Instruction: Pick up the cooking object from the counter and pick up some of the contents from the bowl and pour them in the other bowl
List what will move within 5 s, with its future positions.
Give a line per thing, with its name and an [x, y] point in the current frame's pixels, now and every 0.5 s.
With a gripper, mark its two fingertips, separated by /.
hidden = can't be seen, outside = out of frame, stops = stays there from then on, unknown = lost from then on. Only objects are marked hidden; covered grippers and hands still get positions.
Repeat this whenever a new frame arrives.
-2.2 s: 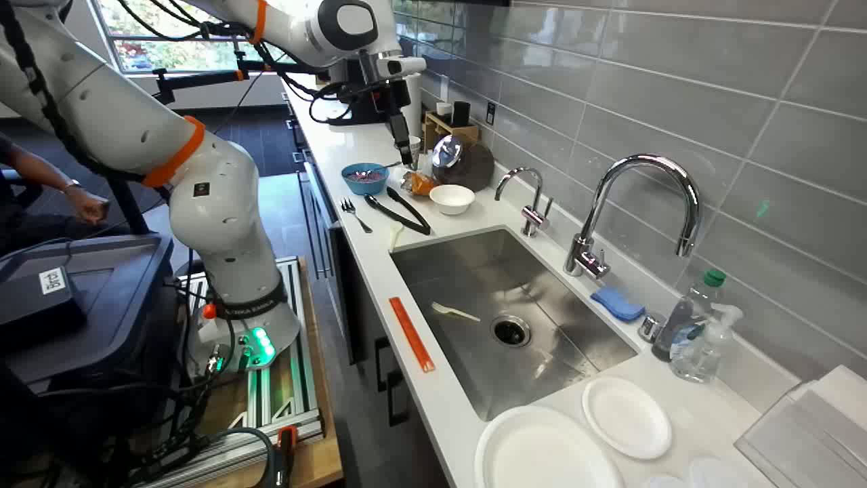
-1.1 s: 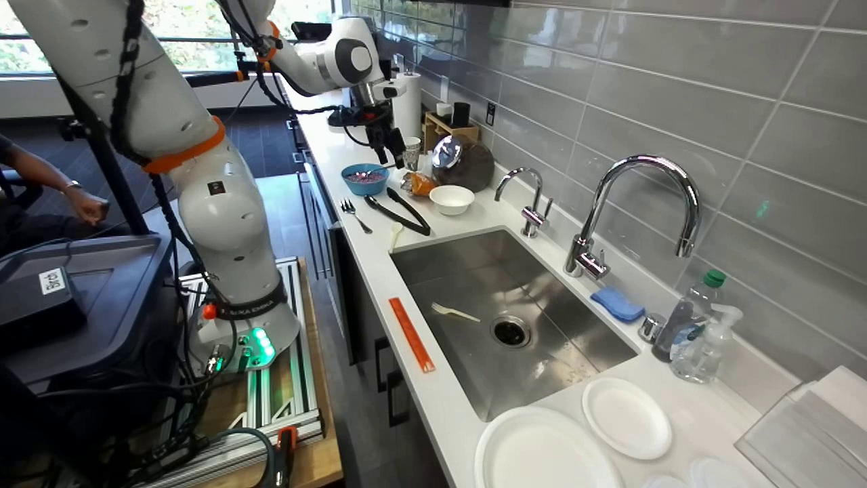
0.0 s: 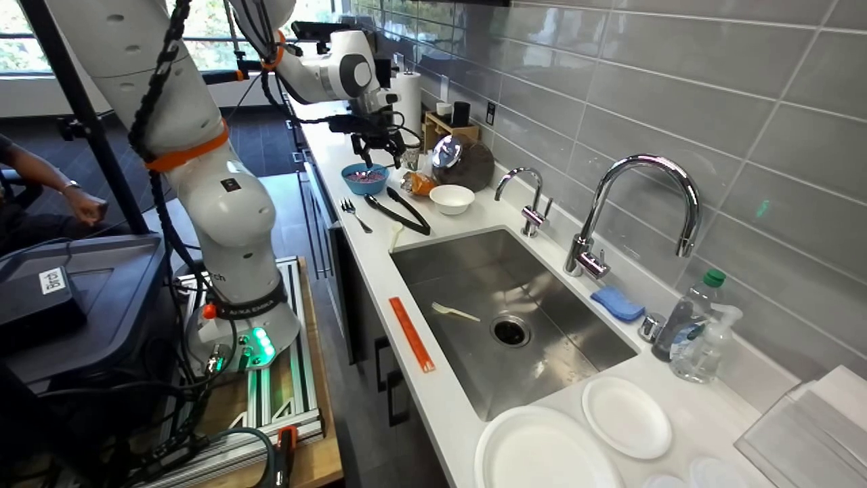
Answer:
gripper: [399, 167]/[372, 167] [401, 173]/[372, 177] [398, 181]/[371, 187] [399, 180]/[372, 186] [401, 187]/[375, 194] [405, 194]/[380, 201] [411, 200]/[386, 208] [417, 205]/[393, 213] stops

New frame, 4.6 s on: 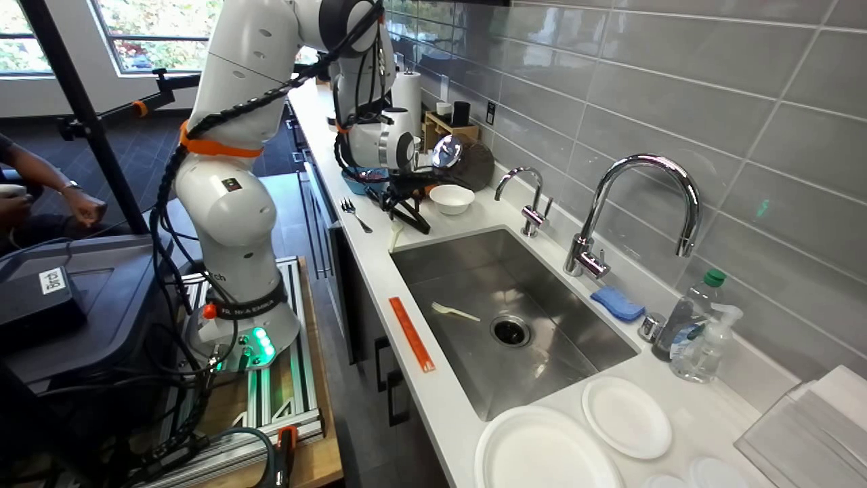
black tongs: [401, 213] [401, 213] [401, 213] [401, 213] [403, 213] [404, 212] [404, 208] [405, 205] [405, 201] [406, 196] [407, 191]
gripper: [416, 211]/[393, 218] [417, 209]/[394, 217] [417, 210]/[394, 217] [420, 212]/[396, 220] [416, 215]/[401, 220] [417, 213]/[401, 219] [418, 210]/[405, 214] [418, 208]/[403, 213] [417, 205]/[403, 210] [417, 202]/[405, 206] [416, 199]/[406, 203]

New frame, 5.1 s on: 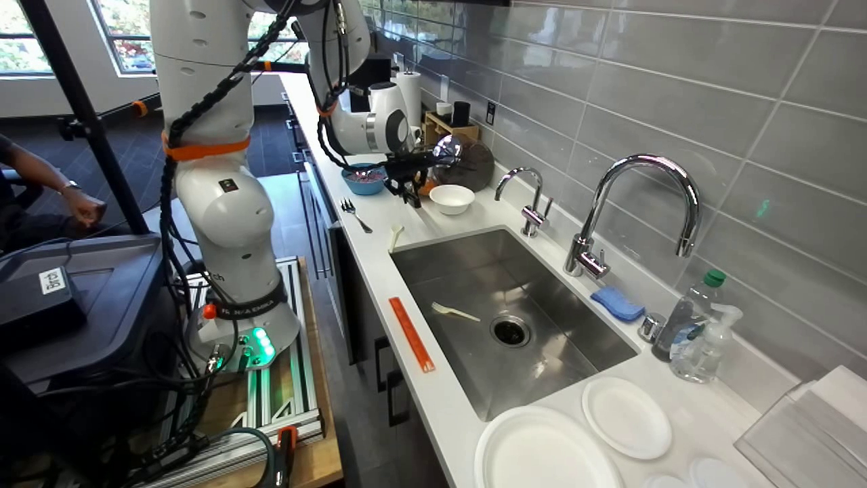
black tongs: [408, 190] [404, 180] [394, 174] [385, 168] stops
gripper: [417, 198]/[406, 201] [416, 183]/[405, 188] [405, 174]/[395, 179] [395, 172]/[386, 177] stops

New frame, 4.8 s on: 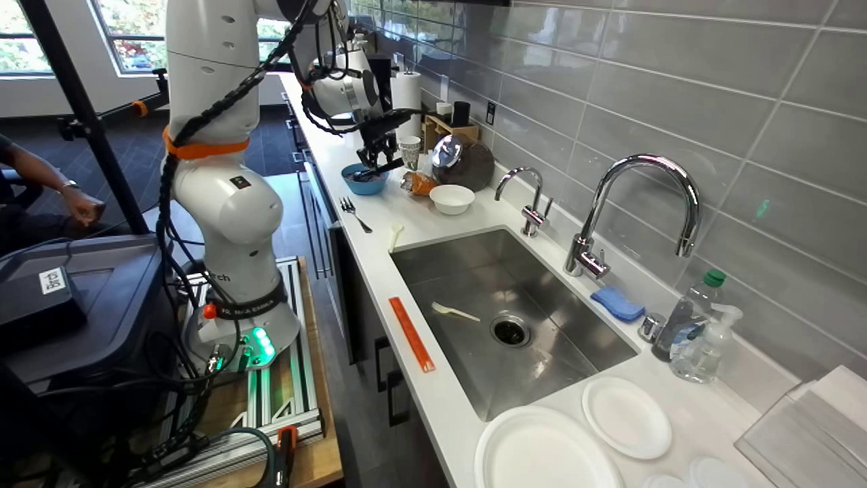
black tongs: [379, 169] [381, 169] [381, 169] [383, 168] [384, 162] [389, 155] [400, 148] [414, 145] [430, 147] [440, 153] [443, 160]
gripper: [392, 167]/[380, 175] [392, 167]/[381, 174] [391, 168]/[384, 173] [392, 167]/[384, 172] [394, 160]/[387, 165] [399, 152]/[391, 157] [408, 146]/[399, 151] [425, 146]/[415, 152] [441, 152]/[431, 157] [451, 159]/[441, 164] [453, 166]/[442, 171]

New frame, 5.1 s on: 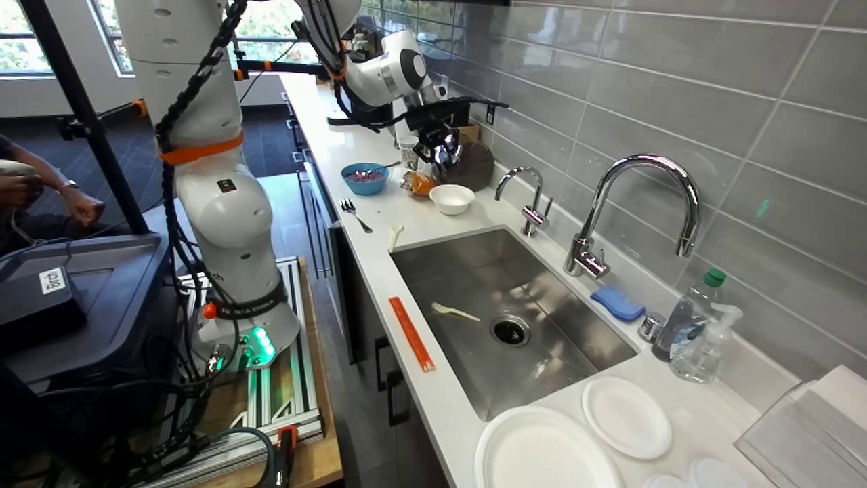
black tongs: [443, 161] [444, 164] [444, 167] [439, 167] [434, 168] [422, 172] [410, 180] [399, 187] [395, 193] [402, 196] [402, 203]
gripper: [453, 168]/[442, 173] [454, 170]/[440, 176] [454, 170]/[442, 175] [453, 170]/[443, 174] [446, 169]/[435, 174] [431, 177]/[420, 181] [411, 187]/[400, 191] [402, 194]/[392, 197] [402, 198]/[392, 202] [407, 199]/[397, 202] [410, 200]/[397, 204]

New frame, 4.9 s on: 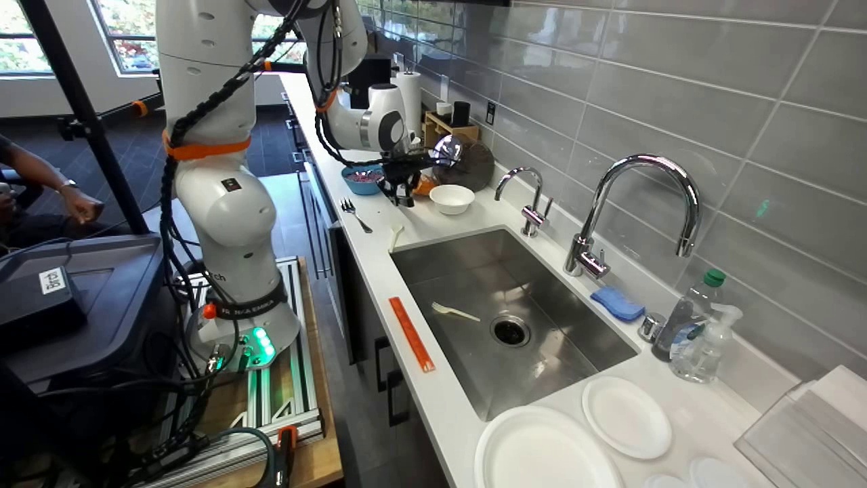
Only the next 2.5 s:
black tongs: [402, 198] [402, 217] [400, 219] stops
white plastic spoon: [396, 236] [388, 228] [380, 229] [372, 230] stops
gripper: [408, 201]/[398, 204] [415, 197]/[391, 205] [416, 196]/[391, 204] [417, 188]/[392, 196] [415, 159]/[387, 167] [391, 140]/[364, 148]

